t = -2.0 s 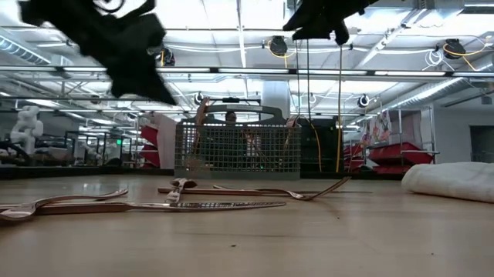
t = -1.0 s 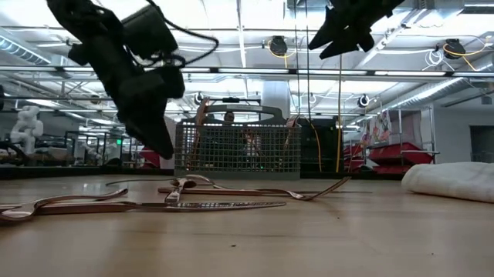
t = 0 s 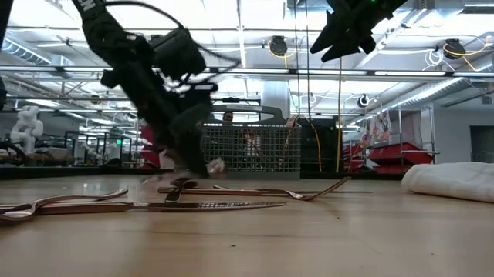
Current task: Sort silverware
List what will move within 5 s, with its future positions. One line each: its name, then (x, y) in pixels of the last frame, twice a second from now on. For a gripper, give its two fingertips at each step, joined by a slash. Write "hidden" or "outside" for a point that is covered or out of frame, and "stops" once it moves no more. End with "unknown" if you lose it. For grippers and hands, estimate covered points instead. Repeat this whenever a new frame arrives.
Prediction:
copper spoon: (185, 172) (245, 48) (253, 80) (258, 109) (257, 117) (256, 131) (257, 139) (258, 142) (260, 144) stops
robot's left gripper: (209, 174)/(209, 174) (254, 40)/(254, 40) (254, 61)/(254, 61) (264, 85)/(265, 85) (259, 87)/(259, 87) (261, 107)/(262, 107) (267, 116)/(270, 116) (274, 120)/(278, 120) (275, 123)/(278, 123) (270, 112)/(272, 112) (267, 109)/(272, 107)

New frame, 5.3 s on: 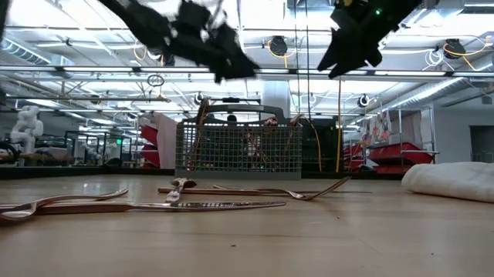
copper spoon: (178, 189) (178, 189) (178, 189) (178, 189) (182, 190) (186, 190) (191, 191) (201, 185) (232, 89) (236, 77) (246, 93)
robot's left gripper: (258, 71)/(262, 65) (186, 54)/(179, 37) (156, 101)/(128, 95) (178, 148)/(196, 137) (167, 166)/(193, 155) (170, 193)/(199, 183) (208, 207)/(219, 203) (230, 185)/(231, 185) (239, 72)/(239, 72) (242, 55)/(243, 55) (251, 70)/(252, 70)
robot's right gripper: (317, 70)/(327, 76) (319, 89)/(327, 96) (294, 105)/(301, 115) (317, 120)/(324, 130) (326, 121)/(327, 129) (331, 117)/(330, 127) (333, 116)/(332, 126) (333, 116)/(332, 126) (327, 117)/(330, 125) (333, 122)/(338, 130) (339, 119)/(343, 127)

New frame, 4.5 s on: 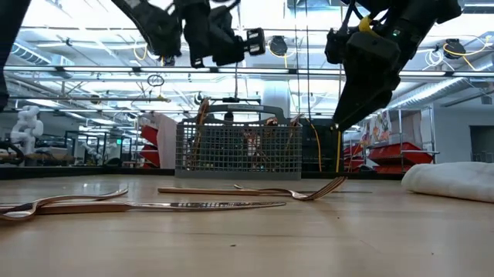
copper spoon: (236, 77) (246, 93) (258, 115) (258, 138) (257, 143) (256, 148) stops
copper fork: (293, 192) (293, 192) (293, 192) (293, 192) (293, 192) (293, 192) (293, 192) (293, 192) (296, 192) (297, 169) (312, 115)
copper knife: (262, 192) (262, 192) (262, 192) (262, 192) (262, 192) (262, 192) (262, 192) (262, 192) (268, 192) (280, 193) (284, 192)
robot's left gripper: (242, 55)/(243, 55) (251, 70)/(252, 70) (265, 90)/(266, 90) (264, 107)/(269, 108) (260, 94)/(268, 96) outside/(268, 2) outside outside outside outside outside
robot's right gripper: (333, 122)/(338, 130) (339, 119)/(343, 127) (350, 118)/(352, 126) (351, 117)/(352, 126) (358, 115)/(357, 125) (356, 115)/(356, 124) (287, 161)/(298, 162) (277, 177)/(294, 172) (283, 216)/(303, 207) (297, 202)/(297, 202) (311, 110)/(311, 110)

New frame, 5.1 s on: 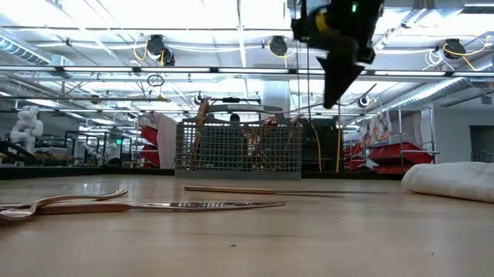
copper fork: (322, 105) (326, 88) (313, 104) (305, 115) (301, 126) (299, 132) (299, 133) (299, 134) hidden hidden hidden
robot's right gripper: (326, 107)/(326, 107) (335, 87)/(335, 87) (316, 94)/(316, 94) (315, 105)/(315, 105) (318, 110)/(312, 106) (314, 78)/(311, 71) (292, 76)/(290, 82) (272, 136)/(268, 144) (263, 204)/(265, 202) (276, 227)/(279, 221) (279, 220)/(279, 219)

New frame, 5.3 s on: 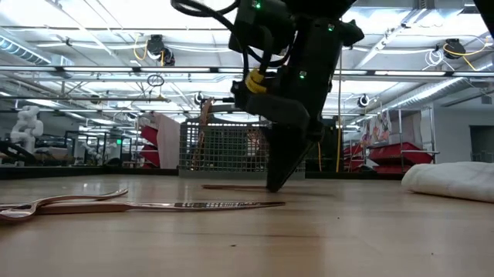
robot's right gripper: (271, 188)/(271, 188) (270, 138)/(270, 138) (275, 96)/(275, 96) (323, 100)/(323, 100) (332, 152)/(330, 149) (323, 170)/(322, 168) (329, 188)/(326, 185) (332, 189)/(332, 189) (327, 158)/(327, 158) (316, 172)/(320, 171) (327, 203)/(330, 200)

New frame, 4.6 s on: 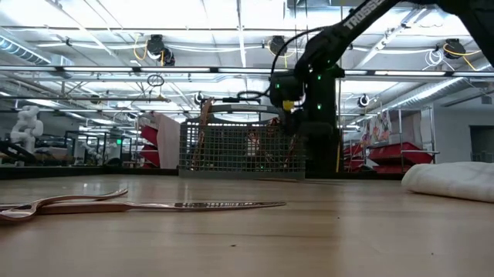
robot's right gripper: (318, 179)/(323, 177) (327, 203)/(329, 201) (324, 194)/(324, 194) (317, 165)/(317, 165) (291, 165)/(294, 164) (284, 180)/(287, 177) (298, 201)/(299, 200) (296, 185)/(296, 185) (290, 160)/(290, 160) (308, 164)/(304, 162) (301, 192)/(296, 189)

